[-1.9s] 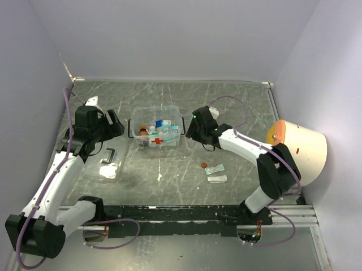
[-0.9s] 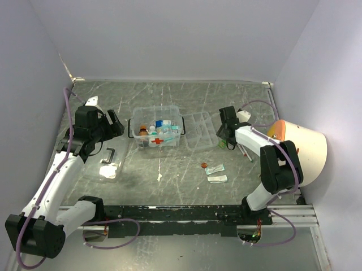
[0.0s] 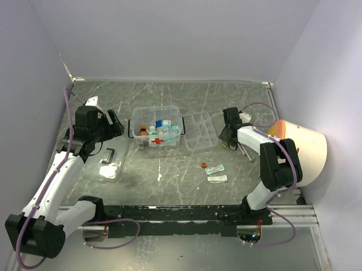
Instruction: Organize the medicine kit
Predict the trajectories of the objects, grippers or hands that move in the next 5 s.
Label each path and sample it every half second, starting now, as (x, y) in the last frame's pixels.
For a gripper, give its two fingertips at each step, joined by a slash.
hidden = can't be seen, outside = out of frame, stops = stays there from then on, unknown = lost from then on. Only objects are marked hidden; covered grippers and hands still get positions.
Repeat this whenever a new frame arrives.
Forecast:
small green box: (223, 143) (204, 127) (193, 126) (190, 130) stops
teal-edged bandage packet: (215, 169) (215, 169) (215, 169) (215, 169) (215, 169) (215, 169) (215, 169) (213, 170) (212, 167) (210, 156) (203, 142)
robot's right gripper: (224, 139)/(229, 142) (204, 119)/(210, 122) (188, 122)/(194, 123) (185, 126)/(192, 127) (191, 124)/(200, 125) (212, 146)/(218, 150) (217, 159)/(220, 164) (215, 163)/(219, 168) (215, 166)/(216, 167) (216, 154)/(216, 154) (207, 138)/(207, 138)

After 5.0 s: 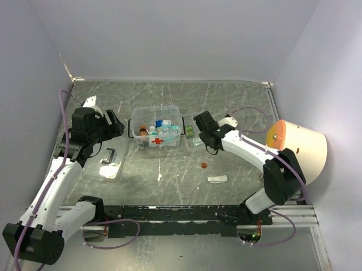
white bandage packet: (217, 179) (217, 179) (217, 179) (217, 179) (217, 179) (217, 179) (216, 178) (213, 168) (209, 154) (203, 145) (199, 144)
robot's right gripper: (206, 137)/(207, 138) (205, 138)/(205, 139) (202, 136)/(205, 141) (218, 152)/(222, 156) (217, 174)/(220, 177) (217, 176)/(221, 180) (216, 178)/(217, 179) (216, 172)/(217, 173) (214, 149)/(215, 150) (204, 144)/(204, 145) (200, 142)/(200, 143)

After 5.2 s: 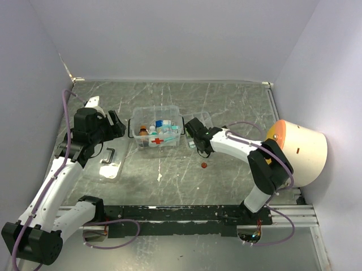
small round red tin: (204, 165) (204, 165) (204, 165) (204, 165) (204, 165) (204, 166) (203, 166) hidden hidden (210, 130) (210, 130)
robot's left gripper: (110, 130)/(125, 127) (110, 130)/(125, 127) (106, 130)/(122, 127) stops
robot's right gripper: (200, 142)/(201, 143) (196, 138)/(198, 141) (201, 136)/(211, 141) (203, 155)/(212, 157) (199, 163)/(207, 163) (201, 163)/(206, 164) (201, 164)/(206, 165) (203, 145)/(207, 146) (210, 126)/(214, 127) stops

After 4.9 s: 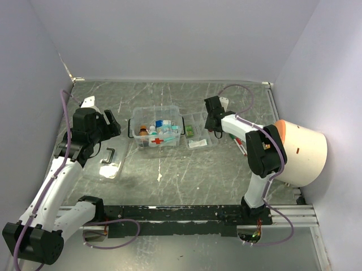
clear first-aid box with red cross: (157, 127) (157, 127) (157, 127) (157, 127) (157, 127) (157, 127) (157, 127) (157, 127) (160, 128) (167, 133) (175, 140)
clear divided tray: (201, 130) (201, 131) (200, 131) (200, 131) (200, 131) (200, 131) (205, 134) (208, 130) (212, 128) (215, 125) (208, 127)
small green box: (189, 132) (189, 132) (189, 132) (189, 132) (189, 132) (189, 131) (194, 134) (198, 129) (202, 126) (205, 124) (198, 127)
teal-edged bandage packet: (198, 143) (198, 143) (197, 143) (197, 143) (197, 143) (197, 143) (201, 147) (204, 144) (208, 142) (211, 140) (208, 143)
white bandage packet: (197, 144) (197, 144) (197, 144) (197, 144) (197, 144) (197, 143) (201, 147) (204, 144) (208, 143) (211, 141) (208, 144)
small round red tin: (210, 130) (210, 130) (210, 132) (210, 132) (210, 132) (209, 132) (214, 135) (220, 134) (224, 133) (228, 130) (223, 130)
robot's left gripper: (103, 130)/(119, 126) (103, 130)/(119, 126) (104, 130)/(120, 125) (114, 133)/(129, 128) (117, 134)/(131, 130) (119, 135)/(133, 130) (121, 131)/(134, 126) (128, 125)/(135, 123) (137, 122)/(139, 122) (145, 123)/(147, 123) (155, 126)/(159, 128)
robot's right gripper: (210, 127)/(214, 128) (208, 127)/(214, 128) (206, 123)/(215, 125) (197, 128)/(205, 129) (196, 130)/(201, 129) (196, 130)/(199, 129) (203, 133)/(204, 132) (207, 129)/(209, 129) (211, 127)/(213, 127) (215, 123)/(217, 123) (209, 125)/(211, 124)

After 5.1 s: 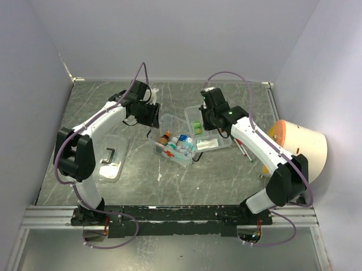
clear divided tray: (207, 127) (195, 126) (185, 128) (180, 132) (178, 135) (177, 135) stops
small green box: (197, 128) (187, 128) (179, 133) (175, 137) (174, 140) (173, 142) (172, 144) stops
teal-edged bandage packet: (207, 143) (201, 140) (196, 140) (193, 141) (192, 142) (191, 142) (190, 145) stops
white bandage packet: (207, 144) (201, 141) (196, 140) (194, 141) (192, 142) (191, 142) (190, 145) stops
small round red tin: (222, 130) hidden hidden hidden hidden hidden (188, 128) (188, 128) (188, 128) (188, 128) hidden
robot's left gripper: (154, 126)/(160, 127) (127, 115)/(142, 116) (101, 130)/(117, 126) (103, 131)/(118, 127) (104, 130)/(119, 125) (107, 130)/(122, 126) (108, 130)/(122, 127) (108, 130)/(123, 127) (110, 134)/(127, 129) (110, 153)/(126, 146) (110, 158)/(126, 151)
robot's right gripper: (206, 125)/(208, 125) (194, 122)/(195, 121) (182, 125)/(183, 123) (178, 130)/(179, 128) (176, 133)/(177, 131) (175, 133)/(176, 131) (174, 136)/(175, 134) (174, 136)/(175, 135) (173, 133)/(179, 126) (176, 127)/(185, 120) (174, 128)/(184, 121)

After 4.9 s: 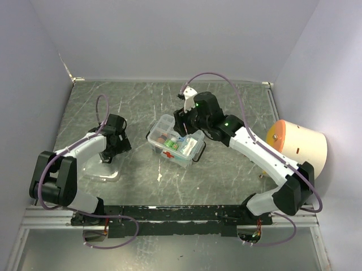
clear lid with black handle: (105, 158) (111, 156) (116, 155) (116, 154) (117, 154) (117, 155) (118, 154) (116, 151) (118, 144) (122, 143) (131, 128)
robot's left gripper: (109, 158)/(126, 151) (116, 156)/(129, 147) (123, 151)/(139, 147) (120, 152)/(133, 150) (121, 151)/(135, 149) (121, 150)/(133, 148) (121, 146)/(132, 142) (120, 144)/(131, 139) (121, 139)/(131, 133) (123, 140)/(132, 134) (117, 135)/(132, 125)
robot's right gripper: (174, 128)/(184, 122) (174, 128)/(184, 122) (176, 130)/(185, 124) (176, 131)/(185, 125) (176, 131)/(185, 125) (173, 129)/(183, 123) (170, 131)/(180, 127) (148, 141)/(158, 138) (133, 157)/(144, 152) (128, 151)/(136, 149) (136, 139)/(139, 139)

